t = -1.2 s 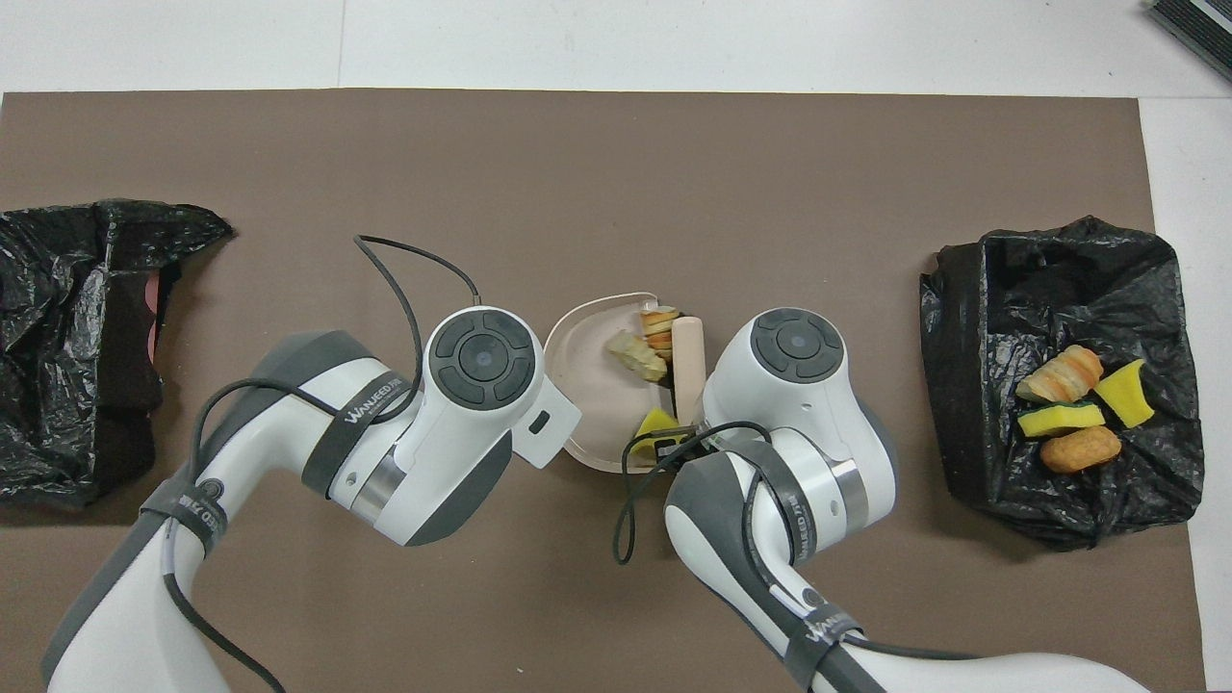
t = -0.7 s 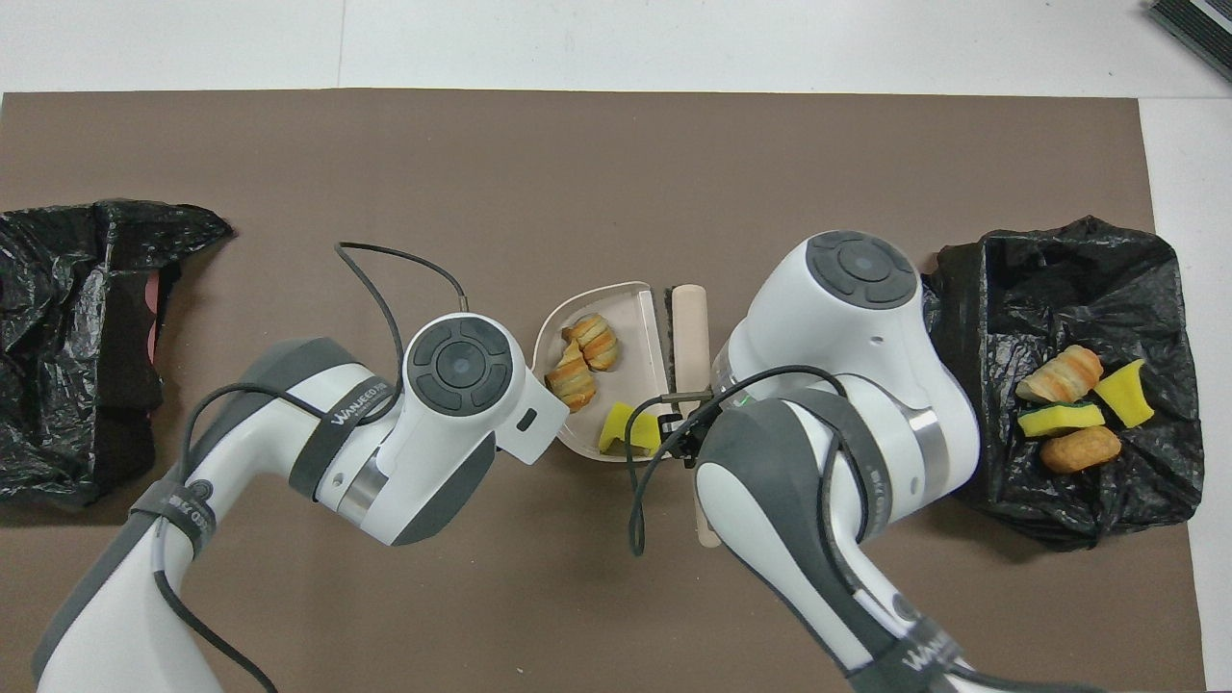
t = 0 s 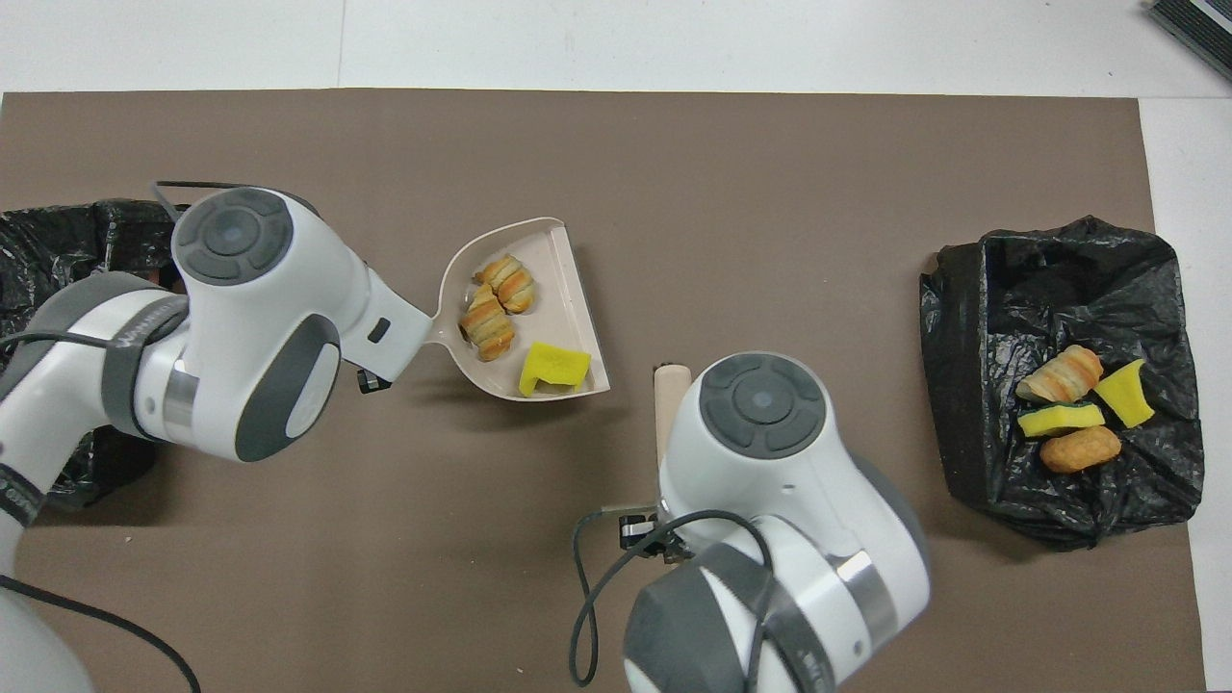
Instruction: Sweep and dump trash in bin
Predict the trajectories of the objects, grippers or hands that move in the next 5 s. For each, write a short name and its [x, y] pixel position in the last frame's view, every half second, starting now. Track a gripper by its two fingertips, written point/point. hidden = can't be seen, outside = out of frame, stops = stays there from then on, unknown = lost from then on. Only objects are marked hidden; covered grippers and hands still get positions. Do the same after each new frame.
beige dustpan: [510, 314] [419, 262] [282, 260] [76, 332] [7, 355] hidden hidden hidden [4, 335] [71, 286] [221, 262]
beige hand brush: [678, 499] [613, 533] [603, 552] stops
small striped croissant: [508, 283] [422, 231] [295, 225] [101, 290] [4, 305] hidden [27, 266] [27, 266] [27, 266] hidden hidden
small striped croissant: [485, 323] [396, 274] [265, 270] [61, 333] hidden hidden [50, 333] [50, 333] [50, 333] hidden [50, 333]
yellow sponge piece: [554, 368] [467, 322] [321, 323] [98, 396] [4, 419] hidden [4, 395] stops
robot's left gripper: [387, 351]/[382, 326] [278, 306]/[272, 279] [125, 303]/[122, 275] outside outside outside outside outside outside outside [182, 370]/[148, 365]
robot's right gripper: [695, 550]/[671, 551] [624, 579]/[601, 580] [612, 593]/[591, 593] [626, 584]/[585, 584] [693, 463]/[616, 452] [805, 374]/[726, 357] [826, 353]/[744, 338] [932, 323]/[841, 312] [1073, 351]/[967, 341] outside/[1122, 360] [1220, 353]/[1106, 342]

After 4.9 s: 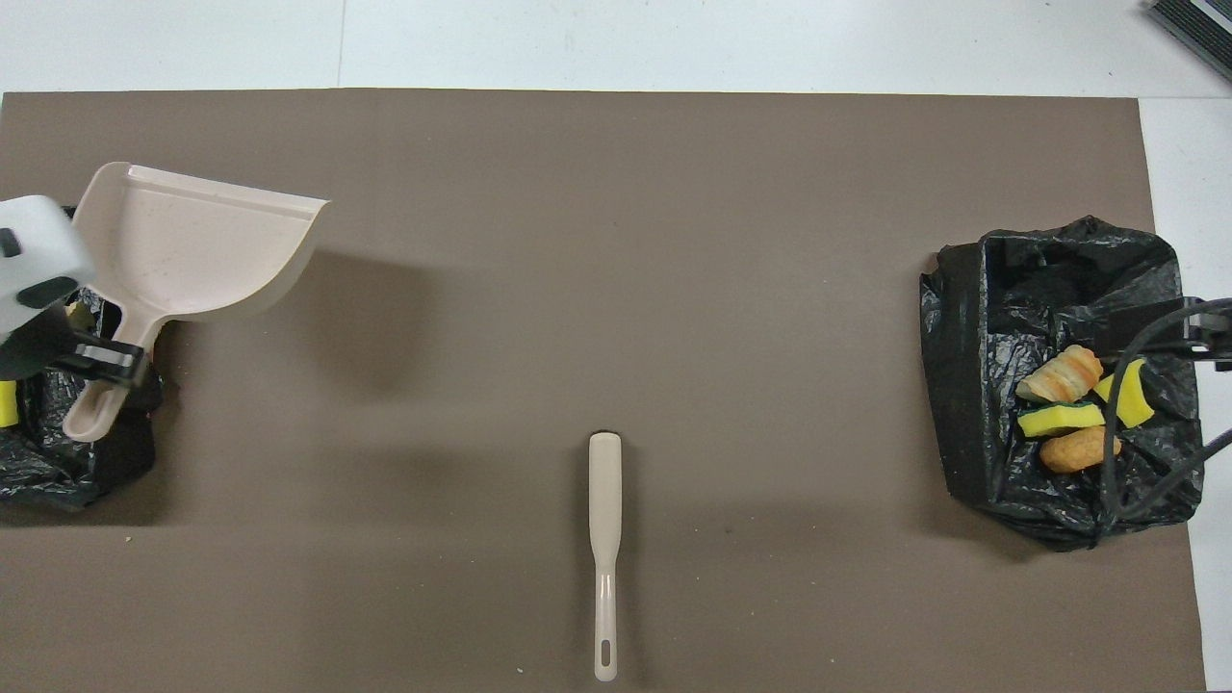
beige dustpan: [183, 264] [404, 252] [508, 269] [586, 281] stops
robot's left gripper: [129, 376]/[95, 369] [404, 367]/[373, 366] [535, 358]/[509, 356] [593, 371]/[565, 370] [566, 333]/[492, 338] [445, 266]/[367, 282] [254, 257]/[165, 270] [152, 282]/[53, 291] [126, 314]/[19, 318] [155, 335]/[50, 335] [156, 344]/[52, 336]
robot's right gripper: [1219, 355]/[1105, 343] outside/[1119, 334] outside/[1149, 332] outside/[1136, 333] outside/[1140, 333] outside/[1146, 334] outside/[1143, 335] outside/[1134, 337] outside/[1153, 337] outside/[1130, 339] outside/[1130, 340]

